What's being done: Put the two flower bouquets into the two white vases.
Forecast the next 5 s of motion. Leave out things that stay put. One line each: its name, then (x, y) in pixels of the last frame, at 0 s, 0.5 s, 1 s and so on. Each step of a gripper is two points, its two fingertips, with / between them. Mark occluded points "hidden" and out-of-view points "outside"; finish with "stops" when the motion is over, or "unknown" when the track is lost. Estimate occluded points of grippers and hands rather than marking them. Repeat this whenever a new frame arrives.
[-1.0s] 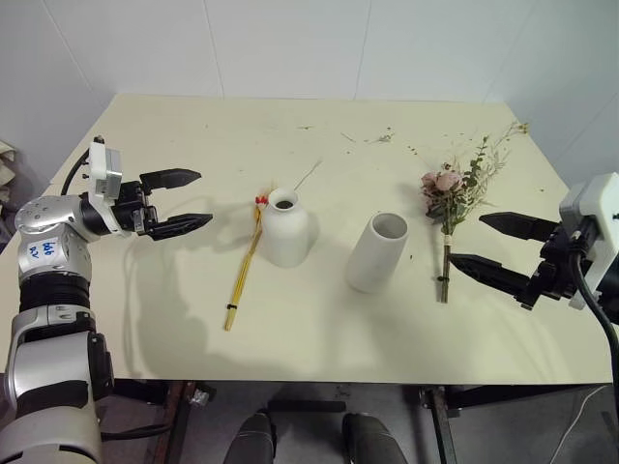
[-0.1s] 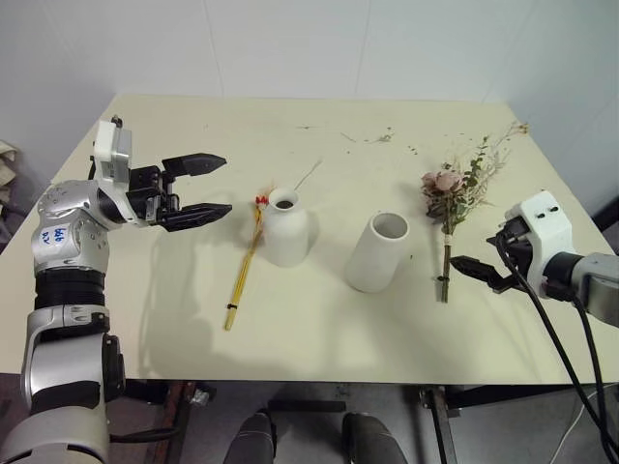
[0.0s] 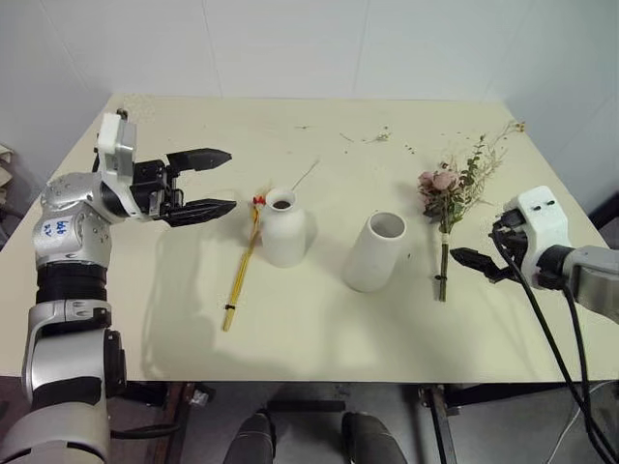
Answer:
pink rose bouquet: (455, 198) (447, 193) (440, 188) (453, 49) (416, 18) (397, 49) (400, 95) (391, 141) (391, 143) (401, 139) (395, 142)
left gripper: (232, 157)/(237, 203) (240, 155)/(242, 203) (247, 153)/(248, 204) (252, 157)/(251, 206) (254, 159)/(254, 206) (257, 158)/(258, 204) (259, 157)/(259, 203) (260, 156)/(262, 201) (203, 131)/(232, 160) (197, 205)/(231, 221) (232, 276)/(245, 277)
right gripper: (488, 235)/(450, 251) (470, 227)/(445, 239) (452, 220)/(441, 228) (449, 98)/(442, 102) (405, 84)/(397, 86) (381, 132)/(373, 135) (382, 173)/(374, 175) (421, 198)/(387, 236) (433, 201)/(407, 253) (424, 202)/(406, 251) (420, 212)/(409, 262)

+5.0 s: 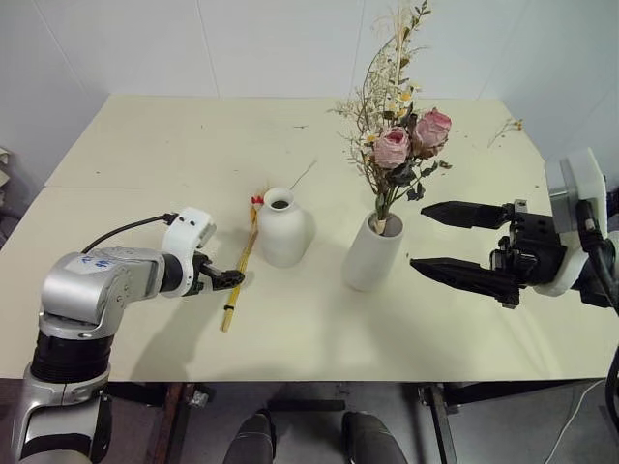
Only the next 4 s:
pink rose bouquet: (395, 142) (397, 141) (399, 141) stops
yellow wheat bouquet with red flowers: (247, 248) (244, 248) (242, 246) (247, 182) (259, 103) (271, 24) (287, 60) (297, 89) (306, 118)
left gripper: (232, 276)/(245, 277) (234, 271)/(243, 272) (230, 263)/(238, 265) (238, 198)/(245, 200) (256, 120)/(262, 122) (274, 42)/(279, 44) (287, 97)/(295, 104) (290, 129)/(302, 141) (290, 154)/(306, 178)
right gripper: (420, 212)/(409, 262) (417, 214)/(405, 263) (415, 216)/(401, 265) (414, 214)/(399, 266) stops

